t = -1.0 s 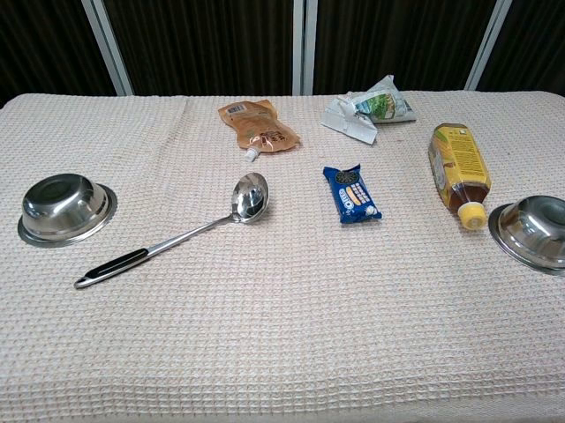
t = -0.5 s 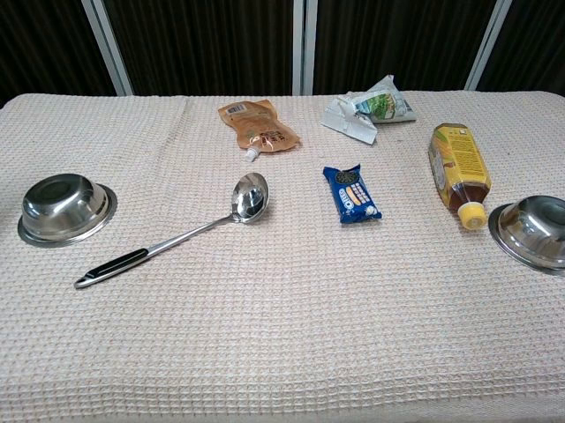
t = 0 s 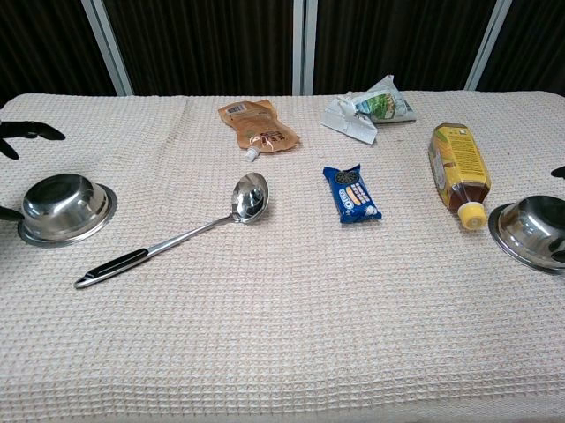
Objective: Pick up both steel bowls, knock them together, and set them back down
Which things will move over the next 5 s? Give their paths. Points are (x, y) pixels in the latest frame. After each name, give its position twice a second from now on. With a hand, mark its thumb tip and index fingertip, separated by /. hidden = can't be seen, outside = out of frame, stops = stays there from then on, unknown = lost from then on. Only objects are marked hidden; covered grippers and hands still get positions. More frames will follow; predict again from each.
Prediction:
steel bowl: (67, 209) (67, 209) (66, 210) (65, 211) (68, 130) (81, 40) (116, 36) (150, 45) (142, 38) (145, 34) (100, 41)
steel bowl: (539, 233) (539, 233) (538, 232) (535, 232) (536, 174) (416, 73) (275, 54) (216, 50) (231, 47) (219, 50) (249, 57)
left robot hand: (23, 218)/(64, 137) (34, 232)/(80, 162) (46, 239)/(90, 175) (52, 239)/(89, 178) (61, 161)/(78, 85) (100, 64)/(75, 14) (137, 69)/(113, 0) (166, 86)/(147, 7) (159, 78)/(141, 3) (161, 66)/(142, 0) (111, 73)/(93, 5)
right robot hand: (552, 256)/(551, 174) (538, 260)/(535, 182) (529, 261)/(527, 190) (520, 251)/(517, 194) (523, 189)/(532, 131) (426, 50)/(429, 55) (289, 9)/(288, 41) (229, 0)/(225, 41) (254, 0)/(242, 41) (240, 0)/(229, 42) (264, 13)/(261, 45)

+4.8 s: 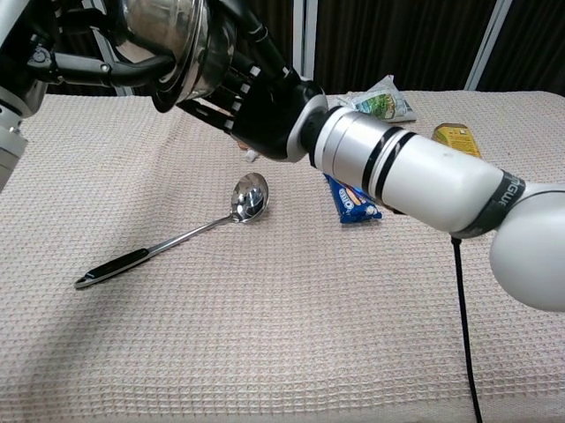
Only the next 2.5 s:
steel bowl: (162, 37) (7, 46) (19, 165) (32, 186) (42, 204) (42, 204)
steel bowl: (200, 51) (323, 67) (490, 145) (532, 187) (563, 223) (562, 235)
left robot hand: (174, 62)/(154, 0) (18, 91)/(0, 13) (0, 198)/(28, 117) (0, 202)/(35, 116) (0, 204)/(40, 115) outside
right robot hand: (215, 0)/(208, 41) (339, 32)/(340, 51) (475, 166)/(480, 95) (525, 203)/(527, 138) (563, 234)/(563, 172) outside

